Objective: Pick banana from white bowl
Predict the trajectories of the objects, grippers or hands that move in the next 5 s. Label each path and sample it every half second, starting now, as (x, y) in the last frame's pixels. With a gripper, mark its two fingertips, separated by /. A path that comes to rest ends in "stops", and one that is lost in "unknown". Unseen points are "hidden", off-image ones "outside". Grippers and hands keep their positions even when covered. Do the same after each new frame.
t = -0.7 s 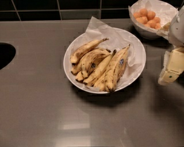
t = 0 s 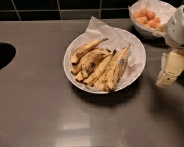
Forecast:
robot gripper: (153, 34)/(159, 86) (138, 41)/(149, 96) (124, 48)/(140, 107) (118, 47)/(139, 102) (113, 46)/(137, 98) (109, 45)/(136, 94) (111, 42)/(138, 92) (110, 43)/(138, 89) (107, 42)/(136, 83) (104, 41)/(131, 76) (104, 43)/(128, 74)

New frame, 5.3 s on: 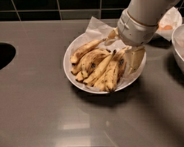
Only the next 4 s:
spotted yellow banana with blue sticker: (115, 69) (115, 69) (115, 69) (115, 69) (115, 69) (115, 70) (114, 70) (112, 70) (111, 69)
robot gripper: (105, 45)/(128, 74) (105, 47)/(125, 75) (104, 49)/(123, 76) (104, 52)/(123, 77) (106, 55)/(122, 77) (109, 59)/(121, 75) (111, 59)/(120, 73) (111, 56)/(121, 70) (112, 53)/(121, 67)

